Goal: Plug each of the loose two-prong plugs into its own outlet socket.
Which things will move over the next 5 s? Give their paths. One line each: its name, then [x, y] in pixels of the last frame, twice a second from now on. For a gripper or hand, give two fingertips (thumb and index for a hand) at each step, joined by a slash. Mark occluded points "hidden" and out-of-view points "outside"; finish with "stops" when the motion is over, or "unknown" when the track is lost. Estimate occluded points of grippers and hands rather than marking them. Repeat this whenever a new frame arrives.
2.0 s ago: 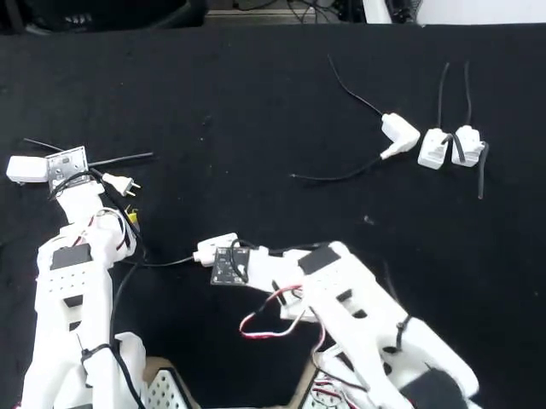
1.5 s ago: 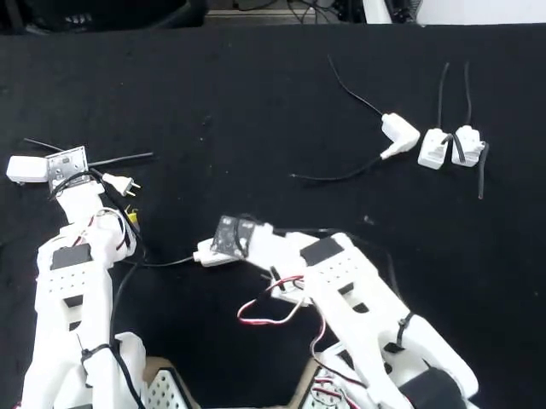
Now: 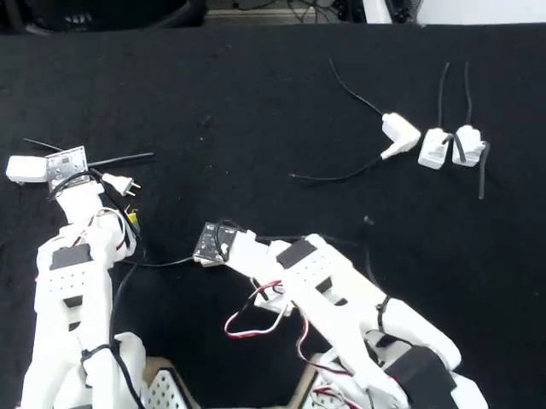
left gripper: [133, 210]/[106, 215] [133, 210]/[106, 215] [133, 210]/[106, 215] [133, 210]/[106, 215] [133, 210]/[106, 215] [133, 210]/[106, 215] [133, 210]/[106, 215] [136, 211]/[108, 215] [148, 213]/[116, 215] [161, 214]/[125, 215] [174, 215]/[137, 215]
right gripper: [239, 265]/[247, 251] [237, 262]/[245, 248] [239, 264]/[247, 249] [241, 264]/[248, 250] [241, 263]/[249, 248] [241, 261]/[249, 247] [240, 260]/[249, 246] [237, 261]/[246, 246] [232, 257]/[241, 243] [227, 254]/[237, 241] [223, 256]/[233, 242]

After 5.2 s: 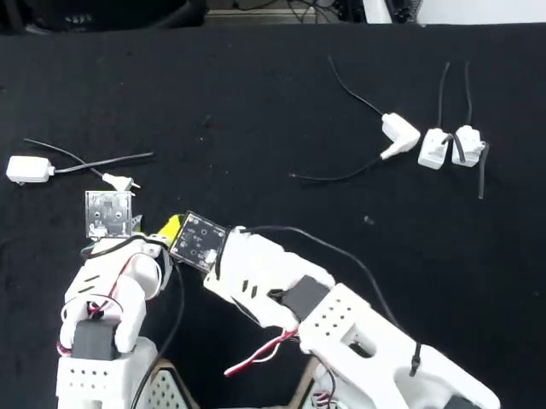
left gripper: [179, 216]/[142, 216] [184, 214]/[147, 214] [188, 213]/[152, 212] [193, 211]/[157, 210] [191, 211]/[155, 210] [177, 212]/[141, 213] [161, 213]/[124, 218] [154, 214]/[118, 220] stops
right gripper: [221, 256]/[231, 242] [222, 257]/[231, 242] [222, 257]/[232, 242] [223, 257]/[232, 242] [223, 257]/[233, 242] [224, 254]/[235, 240] [224, 250]/[238, 239] [224, 247]/[239, 237] stops

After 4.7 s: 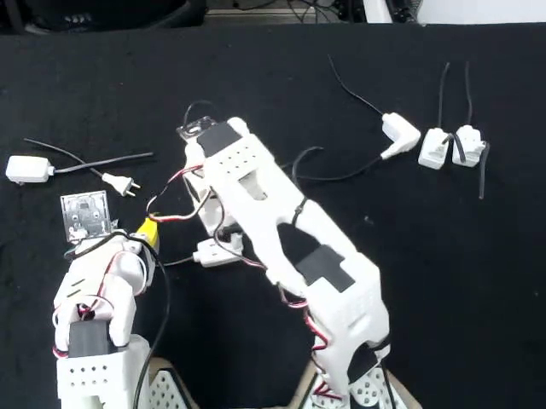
white outlet socket with black cord: [218, 251] [218, 251] [218, 251] [218, 250] [218, 250] [218, 250] [218, 252] [218, 254] [218, 255] [218, 258] [229, 251]
left gripper: [154, 215]/[118, 220] [154, 215]/[118, 220] [154, 215]/[118, 220] [153, 217]/[118, 223] [149, 219]/[113, 226] [135, 220]/[99, 231] [106, 219]/[73, 236] [78, 218]/[46, 241] [61, 218]/[30, 245] stops
right gripper: [224, 243]/[240, 234] [223, 243]/[240, 234] [222, 243]/[240, 233] [214, 240]/[239, 231] [207, 237]/[236, 225] [205, 238]/[234, 225] [213, 249]/[232, 233] [221, 259]/[230, 241] [225, 266]/[229, 247] [223, 269]/[227, 247] [234, 262]/[237, 240]

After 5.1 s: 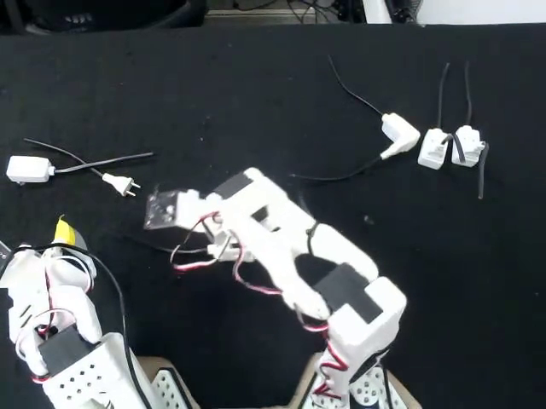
white outlet socket with black cord: [232, 250] [292, 181] [371, 124] [358, 131] [357, 136] stops
left gripper: [61, 218]/[30, 245] [61, 218]/[30, 245] [61, 218]/[30, 245] [61, 218]/[30, 245] [61, 218]/[30, 245] [65, 216]/[32, 243] [66, 216]/[32, 243] [66, 216]/[32, 243] [66, 216]/[32, 243] [63, 213]/[31, 241] [73, 205]/[40, 232]
right gripper: [236, 260]/[240, 239] [291, 191]/[307, 177] [368, 130]/[387, 127] [355, 134]/[375, 132] [354, 136]/[375, 134] [353, 109]/[384, 113] [371, 61]/[409, 64] [389, 45]/[440, 46] [356, 94]/[404, 96] [288, 174]/[321, 169] [264, 207]/[291, 199]
human hand: outside outside outside outside [405, 407]/[377, 397] [427, 407]/[388, 384] outside outside outside outside outside

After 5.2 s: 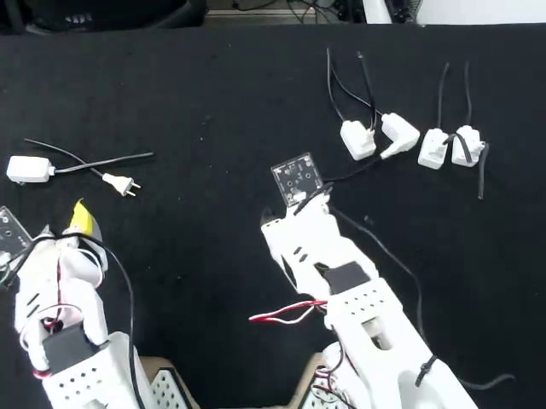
white outlet socket with black cord: [31, 170] [31, 170] [31, 170] [31, 170] [31, 170] [25, 169] [12, 167] hidden hidden [119, 241] [175, 277]
left gripper: [79, 201]/[47, 226] [61, 180]/[37, 208] [42, 159]/[27, 191] [28, 144]/[19, 178] [30, 150]/[22, 180] [27, 154]/[19, 179] [17, 153]/[5, 176] [5, 139]/[0, 162] [58, 176]/[40, 189] [140, 239]/[121, 235] [189, 282]/[172, 265]
right gripper: [266, 208]/[293, 201] [266, 208]/[293, 201] [266, 208]/[293, 201] [266, 208]/[293, 201] [266, 208]/[293, 201] [266, 208]/[293, 201] [266, 208]/[293, 201] [266, 208]/[293, 201] [266, 208]/[293, 201] [272, 205]/[300, 199] [282, 201]/[309, 197]

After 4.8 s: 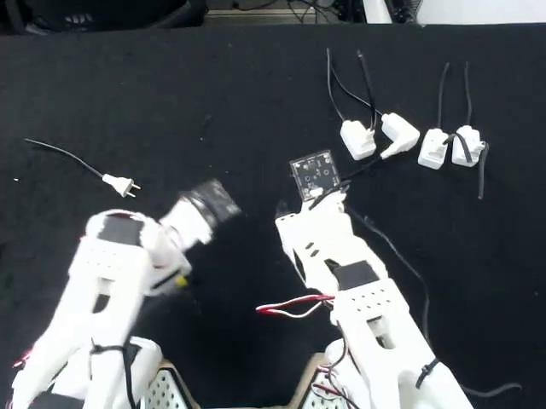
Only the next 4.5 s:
white outlet socket with black cord: [171, 278] [182, 275] [193, 272] [205, 269] [198, 261] [196, 263] [191, 270] [196, 267] [203, 250] [204, 250]
left gripper: [185, 283]/[169, 266] [194, 281]/[178, 264] [202, 279]/[187, 261] [211, 277]/[195, 259] [176, 284]/[159, 267] [150, 286]/[133, 272] [133, 260]/[118, 249] [187, 275]/[175, 256] [212, 260]/[194, 241] [205, 255]/[185, 238]

